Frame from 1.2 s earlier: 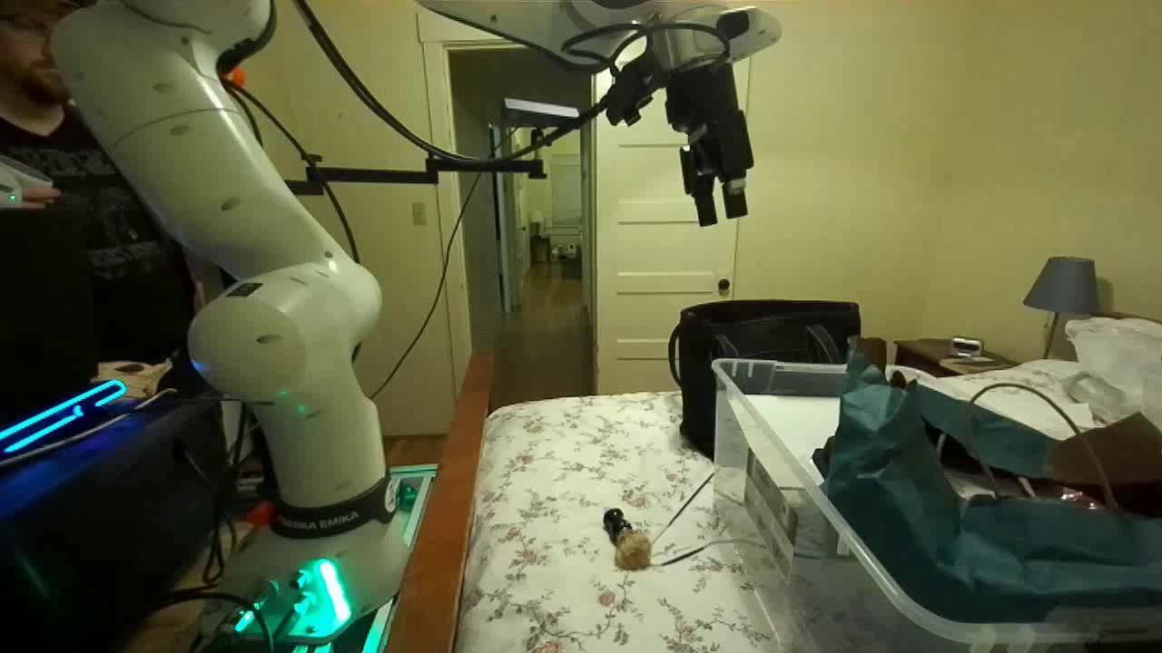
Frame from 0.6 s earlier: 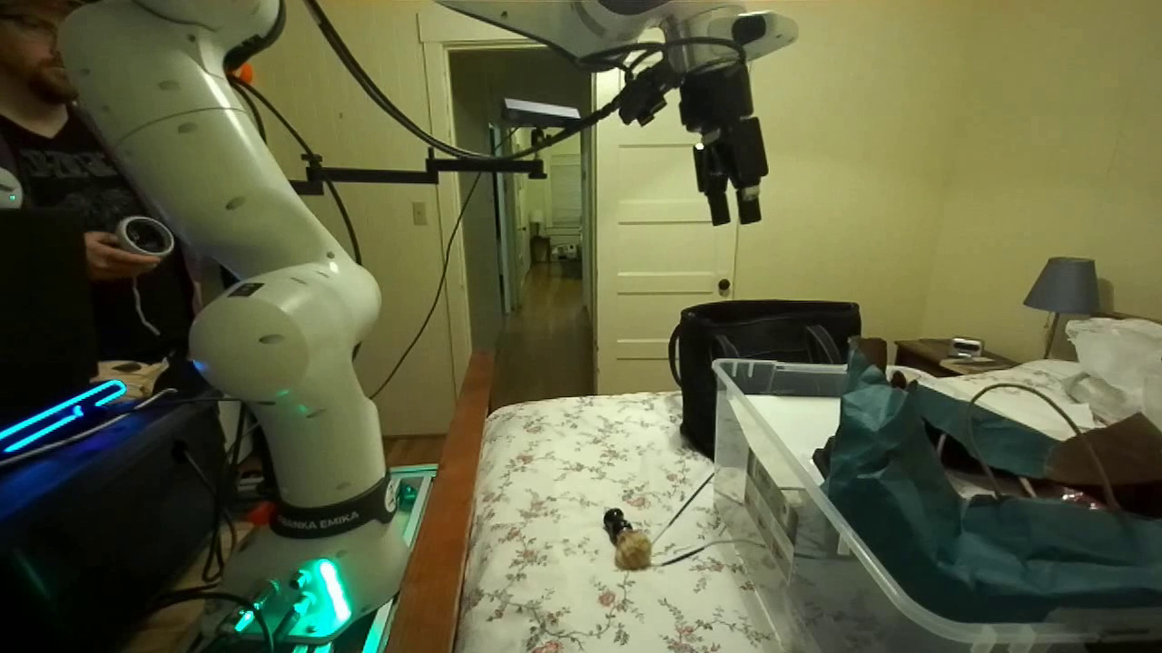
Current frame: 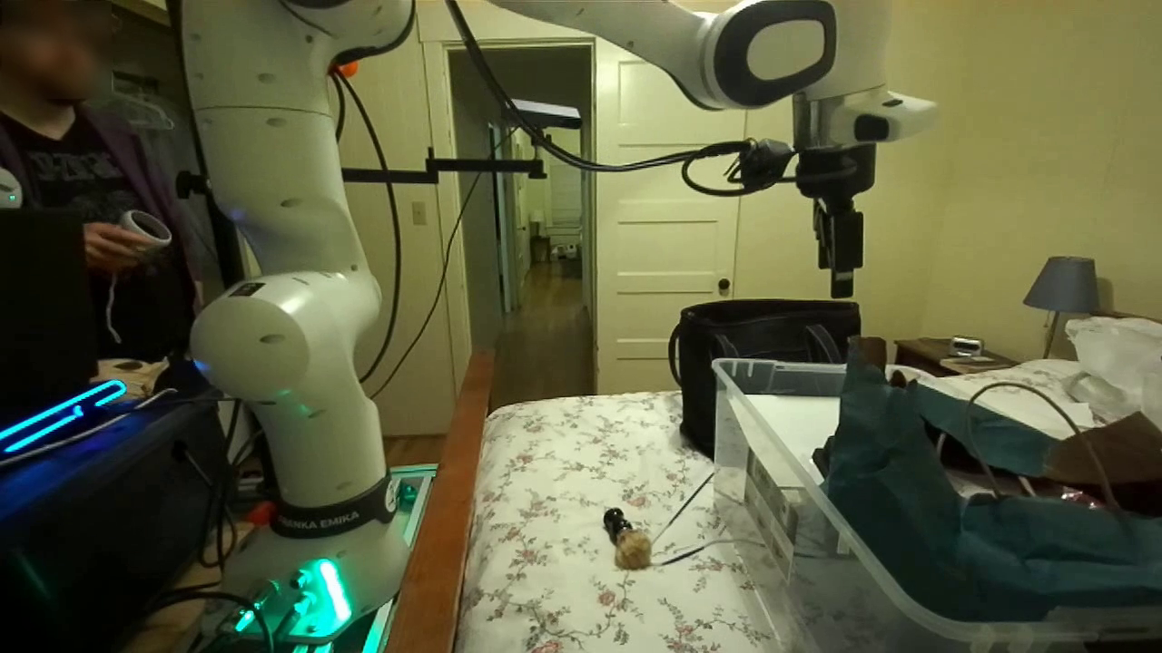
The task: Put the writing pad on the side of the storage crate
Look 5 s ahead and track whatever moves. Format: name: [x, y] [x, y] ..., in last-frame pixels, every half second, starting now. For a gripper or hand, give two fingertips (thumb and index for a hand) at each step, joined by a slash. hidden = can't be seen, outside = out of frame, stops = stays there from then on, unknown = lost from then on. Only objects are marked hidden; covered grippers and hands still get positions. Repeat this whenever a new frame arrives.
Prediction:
white writing pad with black clip: [846, 434] [846, 434] [846, 434] [846, 434] [846, 434] [846, 434] [846, 434] [846, 434] [846, 434] [855, 409] [866, 381]
human hand holding controller: [134, 230]/[151, 247] [119, 252]/[131, 272] [114, 284]/[127, 308] [128, 303]/[144, 328] [146, 280]/[166, 299] [169, 292]/[189, 313] [175, 297]/[194, 321] [172, 300]/[190, 325] [169, 301]/[187, 325] [168, 249]/[187, 270] [167, 192]/[187, 209]
gripper: [842, 295]/[829, 269] [849, 300]/[841, 278] [818, 334]/[819, 305] [801, 404]/[817, 370] [807, 413]/[823, 377] [826, 431]/[854, 395] [828, 444]/[860, 412] [835, 459]/[863, 436] [834, 462]/[846, 453] [836, 453]/[847, 444] [843, 376]/[849, 366]

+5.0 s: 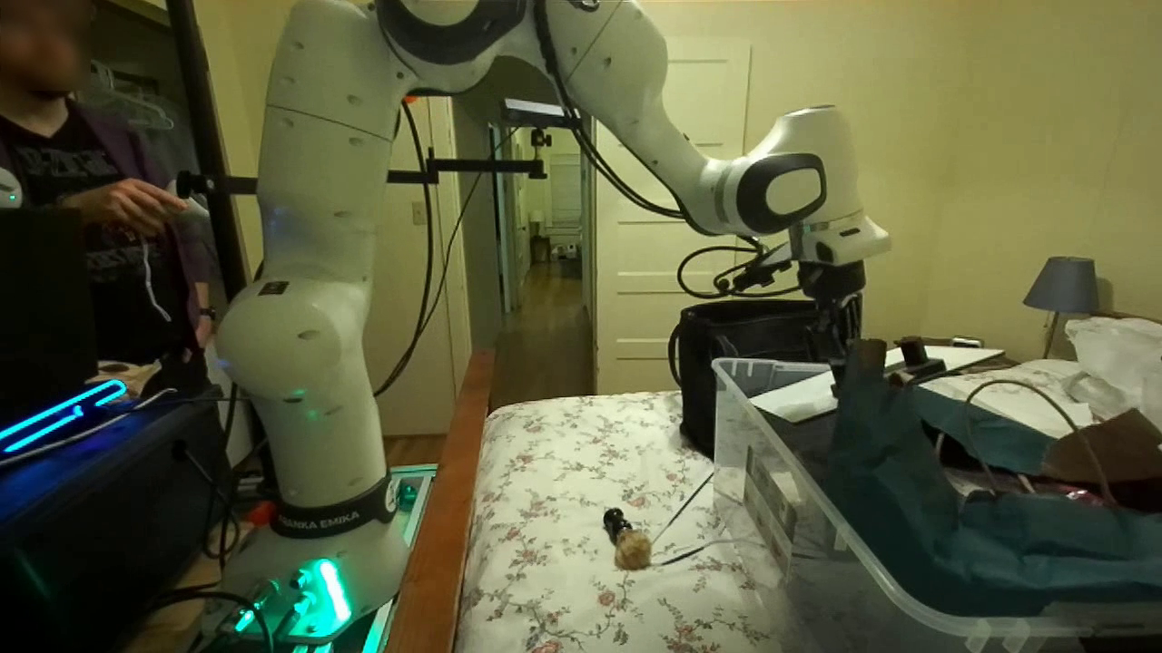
white writing pad with black clip: [866, 381] [874, 320] [857, 283] [821, 308] [784, 334] [754, 355] [750, 359] [752, 364] [754, 370] stops
human hand holding controller: [167, 192]/[187, 209] [161, 173]/[178, 193] [158, 183]/[176, 201] [157, 210]/[179, 228] [155, 238]/[183, 254] [160, 260]/[191, 277] [187, 266]/[218, 286] [188, 253]/[218, 273] [185, 237]/[214, 257] [169, 229]/[201, 249] [138, 229]/[177, 251]
gripper: [843, 376]/[849, 366] [852, 317]/[856, 308] [841, 280]/[844, 272] [806, 301]/[811, 292] [774, 335]/[777, 329] [771, 346]/[772, 340] [782, 350]/[779, 344] [796, 355]/[790, 348] [802, 362]/[793, 353] [799, 326]/[789, 311] [758, 294]/[772, 283]

